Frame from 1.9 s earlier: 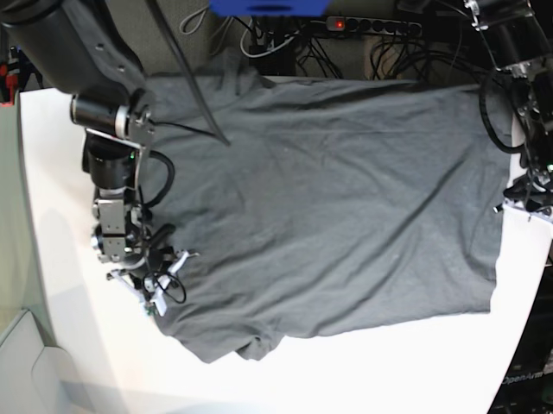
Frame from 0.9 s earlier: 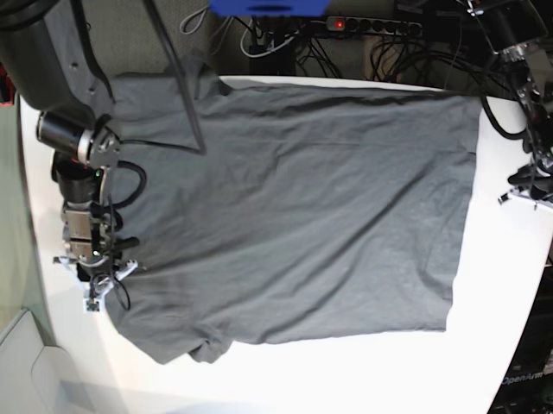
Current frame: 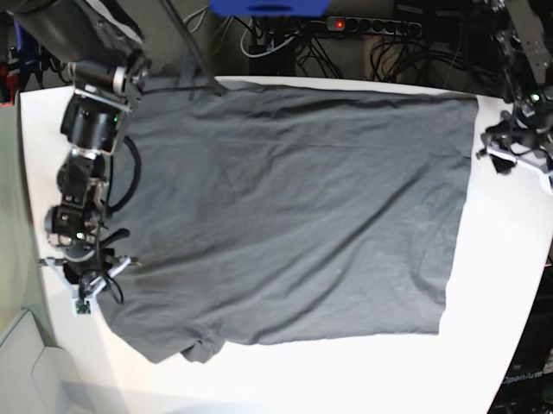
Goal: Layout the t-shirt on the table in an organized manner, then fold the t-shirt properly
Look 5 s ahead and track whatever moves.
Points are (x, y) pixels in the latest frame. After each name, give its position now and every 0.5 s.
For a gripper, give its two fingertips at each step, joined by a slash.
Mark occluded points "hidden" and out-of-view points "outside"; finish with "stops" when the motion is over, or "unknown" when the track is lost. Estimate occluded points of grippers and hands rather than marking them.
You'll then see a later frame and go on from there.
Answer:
robot's left gripper: (535, 156)/(504, 169) (520, 121)/(489, 129) (503, 116)/(473, 123) (482, 119)/(452, 123) (478, 115)/(453, 118) (471, 126)/(469, 126) stops
robot's right gripper: (109, 287)/(99, 287) (114, 212)/(83, 223) (81, 167)/(50, 173) (70, 163)/(39, 168) (73, 146)/(42, 152) (85, 101)/(55, 105) (77, 99)/(46, 102) (100, 108)/(67, 109) (106, 106)/(74, 107) (127, 102)/(96, 103) (116, 106)/(113, 106)

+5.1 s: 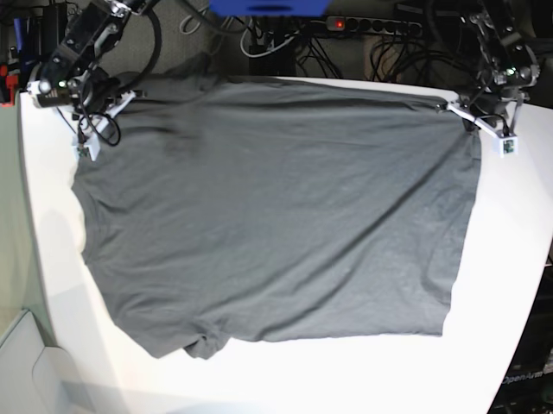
grey t-shirt: (268, 211) (268, 213) (267, 216) (266, 227) (266, 236) (265, 240) (264, 245) (263, 250) (264, 246) (265, 240) (266, 233)
robot's left gripper: (471, 127)/(470, 127) (479, 136)/(477, 136) (482, 142)/(480, 143) (483, 163)/(481, 163) (484, 172)/(482, 172) (488, 193)/(486, 193) (480, 203)/(478, 203) (478, 207)/(476, 207) (476, 198)/(475, 198) (482, 183)/(480, 183) (480, 170)/(479, 170)
robot's right gripper: (115, 106)/(112, 107) (106, 116)/(103, 116) (108, 139)/(105, 140) (100, 168)/(97, 168) (101, 180)/(98, 181) (105, 187)/(102, 187) (114, 212)/(111, 212) (112, 225)/(109, 225) (94, 201)/(91, 202) (99, 148)/(97, 149) (104, 131)/(101, 131)

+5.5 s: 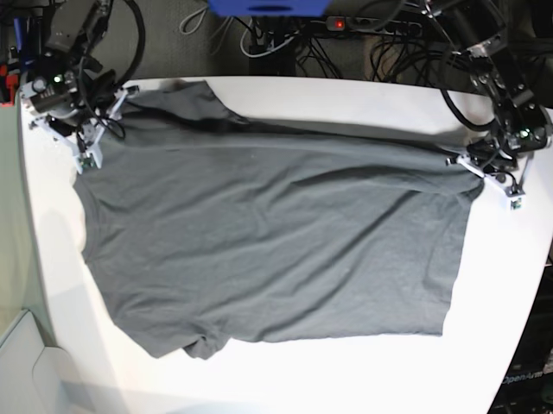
grey t-shirt: (266, 227) (266, 227) (266, 227) (266, 227) (266, 227) (266, 227) (266, 227) (266, 229) (266, 236) (266, 242) (266, 243)
robot's left gripper: (480, 170)/(479, 170) (481, 170)/(479, 171) (481, 171)/(479, 171) (480, 170)/(478, 171) (480, 171)/(478, 171) (479, 171)/(478, 171) (479, 172)/(478, 172) (487, 185)/(485, 185) (480, 192)/(479, 192) (481, 200)/(479, 201) (493, 194)/(464, 202)
robot's right gripper: (114, 120)/(90, 127) (115, 120)/(85, 129) (129, 104)/(99, 112) (129, 103)/(99, 112) (138, 91)/(109, 99) (133, 97)/(114, 102) (123, 105)/(121, 105) (119, 149)/(117, 150) (133, 191)/(131, 192) (122, 193)/(119, 194) (127, 190)/(113, 195)

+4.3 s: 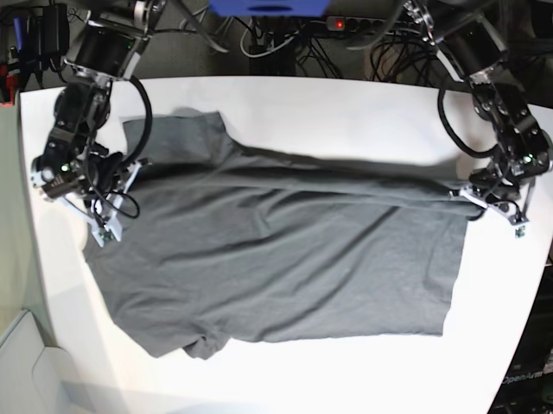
robot's left gripper: (482, 202)/(480, 202) (489, 194)/(468, 199) (500, 205)/(470, 212) (504, 180)/(476, 186) (492, 173)/(467, 180) (472, 188)/(470, 189) (470, 238)/(468, 238) (474, 245)/(472, 246) (480, 251)/(479, 253) (482, 236)/(457, 255) (482, 236)/(457, 255)
robot's right gripper: (123, 189)/(121, 190) (122, 193)/(119, 193) (129, 181)/(112, 187) (131, 180)/(114, 185) (132, 181)/(114, 187) (132, 182)/(114, 187) (132, 182)/(115, 188) (132, 182)/(114, 188) (133, 179)/(116, 184) (140, 153)/(112, 163) (164, 137)/(136, 146)

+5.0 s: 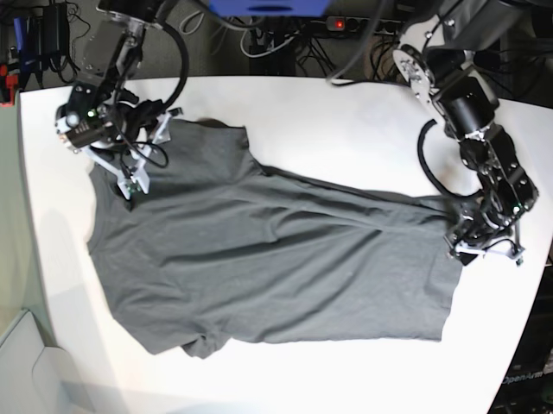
grey t-shirt: (260, 248) (260, 248) (262, 252) (265, 256) (267, 260) stops
robot's left gripper: (482, 236)/(457, 255) (482, 235)/(457, 254) (481, 235)/(456, 254) (482, 230)/(457, 249) (483, 236)/(457, 255) (489, 257)/(456, 278) (517, 241)/(497, 253) (470, 217)/(470, 217) (446, 232)/(446, 232) (493, 279)/(493, 279) (492, 239)/(478, 245)
robot's right gripper: (164, 137)/(136, 146) (178, 132)/(151, 140) (156, 171)/(153, 172) (155, 254)/(152, 255) (156, 277)/(153, 278) (167, 263)/(151, 267) (150, 249)/(130, 254) (149, 233)/(129, 238) (150, 225)/(129, 230) (146, 217)/(126, 223) (147, 216)/(127, 222)

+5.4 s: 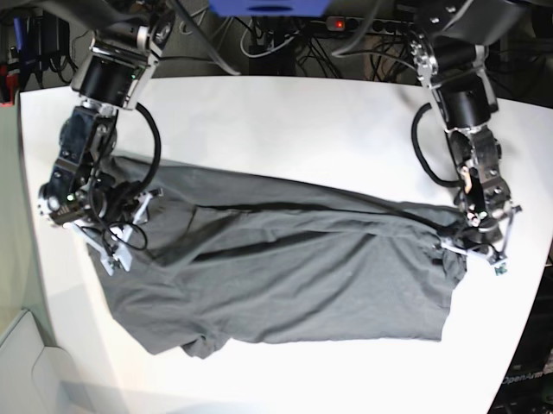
grey t-shirt: (268, 260) (278, 254) (287, 249) (287, 249) (288, 248) (288, 248) (288, 248) (288, 248) (288, 248) (289, 237) (289, 225)
robot's left gripper: (473, 249)/(471, 250) (468, 226)/(467, 227) (483, 192)/(481, 192) (493, 187)/(476, 195) (503, 179)/(474, 191) (516, 174)/(488, 187) (509, 179)/(482, 193) (490, 188)/(474, 194) (485, 187)/(483, 188) (489, 179)/(487, 180) (494, 152)/(492, 153)
robot's right gripper: (147, 216)/(127, 222) (146, 216)/(126, 222) (149, 203)/(129, 209) (122, 195)/(93, 201) (127, 171)/(98, 177) (127, 168)/(99, 173) (127, 168)/(99, 173) (127, 168)/(99, 173) (136, 162)/(124, 165) (123, 149)/(120, 150) (114, 118)/(111, 119)

